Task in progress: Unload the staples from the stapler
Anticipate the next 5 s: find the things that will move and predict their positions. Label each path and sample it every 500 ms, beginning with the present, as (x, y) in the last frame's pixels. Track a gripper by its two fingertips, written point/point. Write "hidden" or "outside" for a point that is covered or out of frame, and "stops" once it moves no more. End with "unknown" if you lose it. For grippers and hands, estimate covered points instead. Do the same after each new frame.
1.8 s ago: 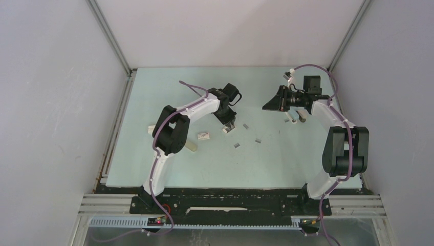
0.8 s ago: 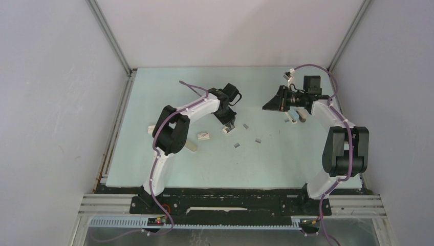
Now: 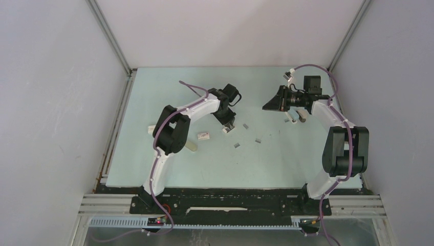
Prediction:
robot's left gripper: (229, 126)/(231, 125) (228, 126)/(230, 125) (227, 126)/(230, 125) (227, 119)/(229, 117) (192, 115)/(206, 108) (166, 131)/(183, 122) (167, 135)/(183, 127) stops
robot's right gripper: (263, 107)/(265, 108) (264, 107)/(265, 108) (264, 107)/(265, 108) (261, 109)/(262, 109) (246, 123)/(248, 122) (246, 127)/(249, 124) (247, 126)/(250, 124) (243, 126)/(246, 123) stops

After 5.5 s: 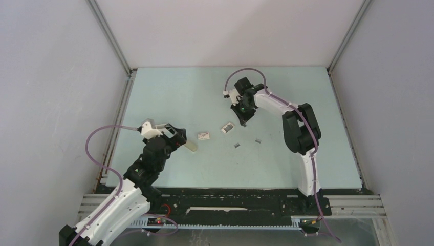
grey staple strip: (244, 125) (230, 124) (227, 126) stops
robot's right gripper: (242, 124)/(243, 123) (229, 124)/(230, 123) (225, 125)/(225, 125) stops

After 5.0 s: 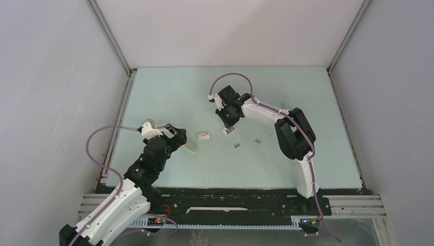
robot's left gripper: (169, 138)/(184, 129) (169, 139)/(184, 130) (169, 139)/(184, 130) (169, 139)/(184, 130) (169, 139)/(184, 131) (169, 139)/(184, 131) (169, 139)/(184, 131) (170, 137)/(184, 128) (184, 135)/(197, 129) (203, 133)/(216, 126) (208, 137)/(222, 130)
robot's right gripper: (227, 127)/(229, 126) (227, 127)/(229, 126) (227, 128)/(228, 126) (226, 128)/(228, 126) (227, 129)/(229, 128) (227, 130)/(229, 128) (227, 130)/(229, 127) (230, 119)/(231, 118) (231, 127)/(232, 126) (236, 119)/(238, 118) (232, 125)/(236, 124)

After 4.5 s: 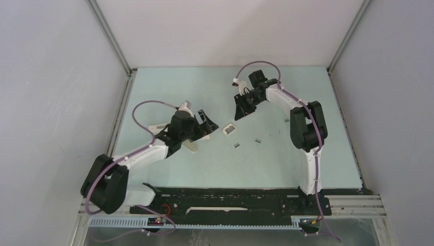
robot's left gripper: (204, 133)/(217, 126) (208, 137)/(222, 130) (208, 138)/(222, 131) (214, 124)/(222, 121) (218, 124)/(219, 123) (220, 127)/(221, 127) (223, 129)/(223, 129) (223, 130)/(224, 130) (219, 125)/(220, 125) (221, 131)/(221, 131) (224, 132)/(224, 132)
robot's right gripper: (235, 120)/(238, 118) (232, 126)/(236, 125) (229, 129)/(233, 128) (235, 126)/(237, 126) (237, 140)/(237, 140) (230, 138)/(230, 138) stops

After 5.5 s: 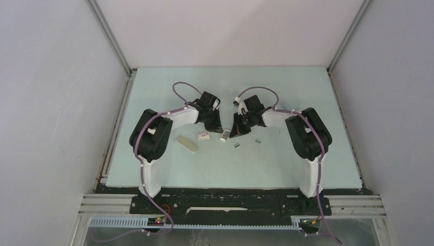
robot's left gripper: (222, 132)/(223, 132) (217, 124)/(220, 124) (213, 132)/(215, 131) (217, 140)/(218, 139) (201, 119)/(211, 118) (183, 116)/(200, 114) (187, 129)/(202, 126) (189, 128)/(203, 125) (191, 128)/(204, 125) (194, 129)/(207, 126) (212, 135)/(214, 134)
robot's right gripper: (231, 136)/(231, 136) (229, 138)/(229, 138) (236, 134)/(236, 134) (242, 128)/(242, 128) (259, 129)/(259, 128) (259, 133)/(260, 130) (257, 138)/(257, 136) stops

